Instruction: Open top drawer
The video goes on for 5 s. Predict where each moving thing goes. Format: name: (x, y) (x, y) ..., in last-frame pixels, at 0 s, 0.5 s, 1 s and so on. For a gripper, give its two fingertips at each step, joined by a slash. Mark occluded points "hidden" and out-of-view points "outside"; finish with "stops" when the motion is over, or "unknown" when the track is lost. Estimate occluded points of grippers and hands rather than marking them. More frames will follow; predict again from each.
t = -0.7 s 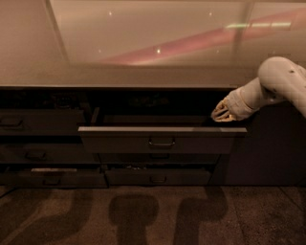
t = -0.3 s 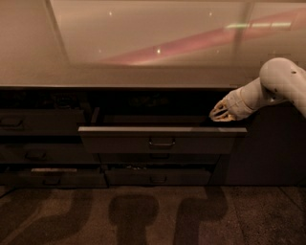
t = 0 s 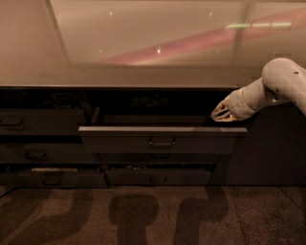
grey drawer with metal handle: (161, 115) (161, 115) (161, 115) (161, 115) (161, 117) (161, 117) (161, 117) (162, 123) (162, 129) (162, 131) (162, 135)
green chip bag: (150, 98) (150, 98) (150, 98) (150, 98) (150, 100) (150, 100) (150, 100) (150, 105) (149, 111) (149, 113) (149, 116)
robot gripper: (211, 116)/(215, 120) (211, 118)/(214, 122) (210, 119)/(213, 123) (209, 121)/(213, 126) (211, 125)/(214, 129) (211, 125)/(214, 129) (209, 122)/(214, 130) (206, 112)/(221, 138) (204, 105)/(229, 147) (206, 107)/(231, 150) (208, 112)/(232, 155)

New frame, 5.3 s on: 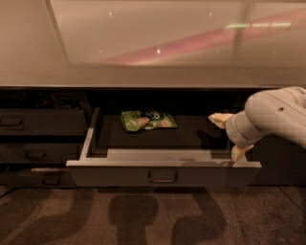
grey drawer with metal handle: (163, 138) (163, 142) (163, 144) (163, 151) (164, 155) (164, 155) (164, 157) (164, 161) (164, 165) (164, 170) (164, 170)
green chip bag: (148, 119) (148, 122) (148, 124) (148, 130) (148, 134) (148, 134) (148, 136) (148, 139) (148, 143) (147, 148) (147, 148)
robot gripper: (208, 117)/(234, 161) (210, 120)/(238, 167) (218, 126)/(241, 169) (220, 129)/(251, 181) (223, 132)/(255, 187) (223, 133)/(254, 187) (222, 136)/(253, 191) (220, 140)/(251, 197) (218, 144)/(250, 203) (220, 145)/(254, 206) (219, 140)/(250, 199)

